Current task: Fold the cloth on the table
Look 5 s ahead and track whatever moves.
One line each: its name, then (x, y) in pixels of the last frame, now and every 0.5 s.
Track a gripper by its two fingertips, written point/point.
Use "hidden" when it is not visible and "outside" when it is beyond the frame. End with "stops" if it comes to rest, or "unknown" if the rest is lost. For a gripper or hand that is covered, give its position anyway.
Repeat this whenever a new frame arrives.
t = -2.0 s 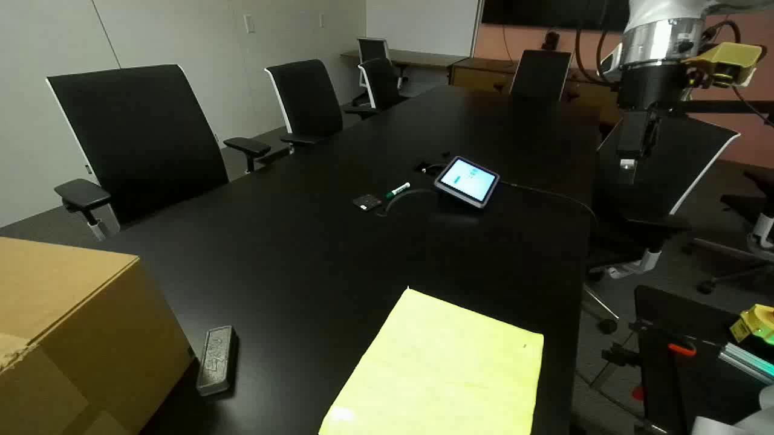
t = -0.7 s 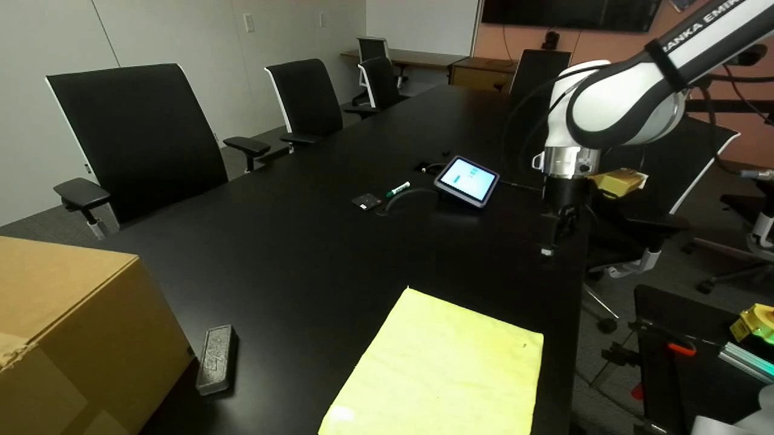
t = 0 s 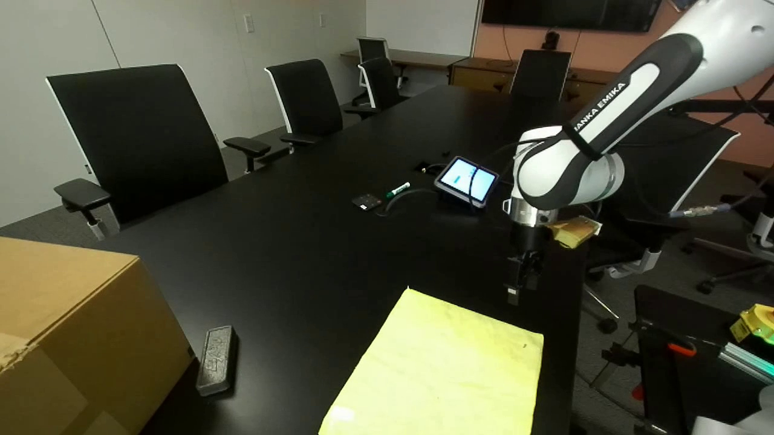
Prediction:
gripper: (532, 289)/(516, 303) (525, 306)/(509, 321) (523, 314)/(506, 330) (524, 324)/(508, 340) (531, 340)/(515, 358) (536, 352)/(521, 371) (542, 362)/(527, 381) (540, 367)/(522, 381) (539, 355)/(519, 365) (535, 342)/(515, 351) (529, 338)/(508, 346)

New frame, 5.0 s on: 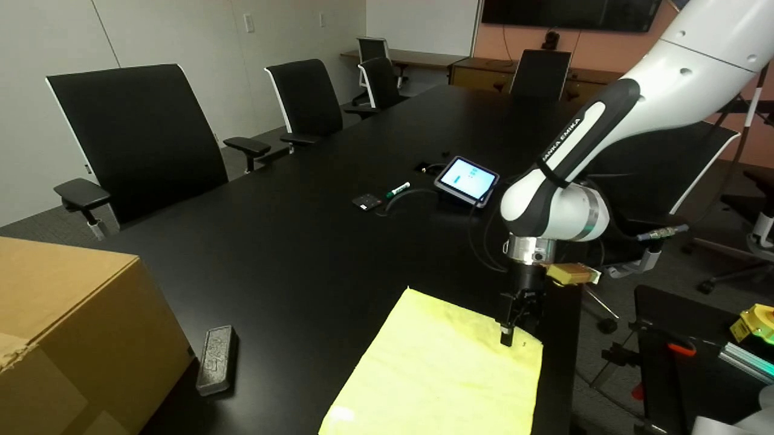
yellow cloth: (441, 379) (441, 379) (441, 379) (441, 379) (441, 379) (440, 379) (436, 376) (430, 374) (426, 374) (422, 376) (419, 378)
gripper: (529, 338)/(508, 346) (532, 344)/(512, 352) (536, 352)/(519, 360) (535, 351)/(519, 357) (530, 359)/(526, 360) (529, 355)/(527, 356) (515, 333)/(514, 334) (491, 309)/(489, 310) (464, 300)/(463, 301) (438, 302)/(437, 303) (417, 297)/(415, 298)

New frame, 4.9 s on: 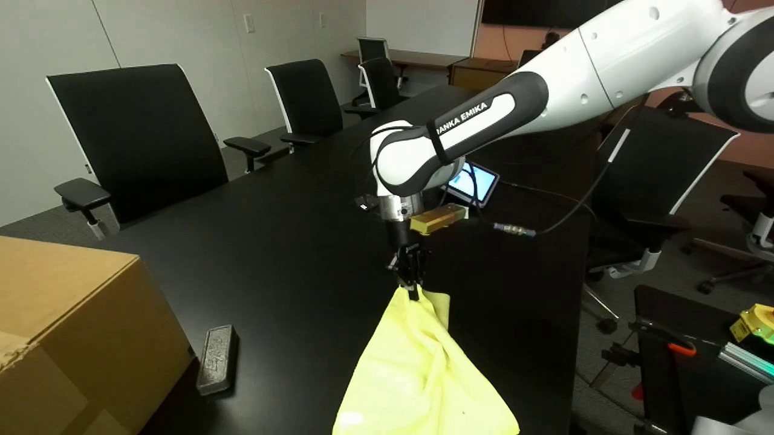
gripper: (419, 297)/(417, 299) (412, 292)/(404, 296) (414, 283)/(390, 295) (429, 300)/(408, 318) (446, 321)/(436, 344) (453, 348)/(459, 380) (474, 381)/(494, 421) (477, 396)/outside (480, 400)/outside (472, 397)/(513, 434) (469, 395)/(511, 430)

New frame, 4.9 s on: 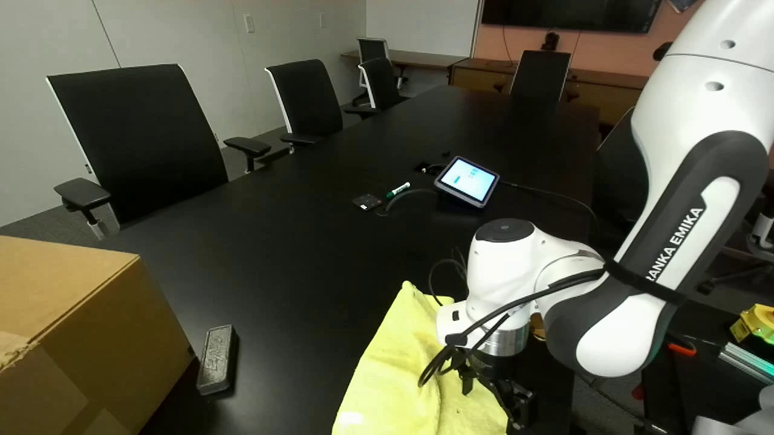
gripper: (468, 393)/(509, 429) (470, 397)/(512, 432) (475, 403)/outside (481, 406)/outside (486, 409)/outside (496, 409)/(503, 415) (493, 382)/(497, 386) (463, 353)/(467, 356) (424, 363)/(429, 367) (391, 385)/(396, 388) (369, 381)/(378, 390)

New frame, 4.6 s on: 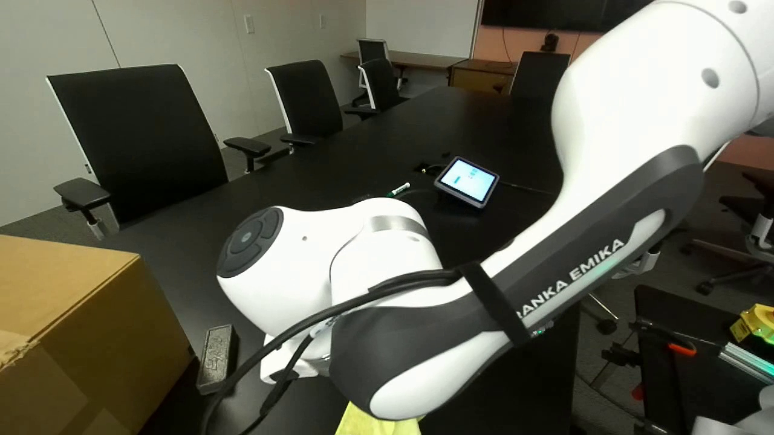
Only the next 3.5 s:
gripper: (386, 386)/(391, 389) (363, 379)/(376, 392) (327, 359)/(353, 395) (342, 308)/(357, 345) (391, 266)/(392, 294) (420, 248)/(411, 270) (461, 232)/(449, 252) (529, 222)/(522, 243)

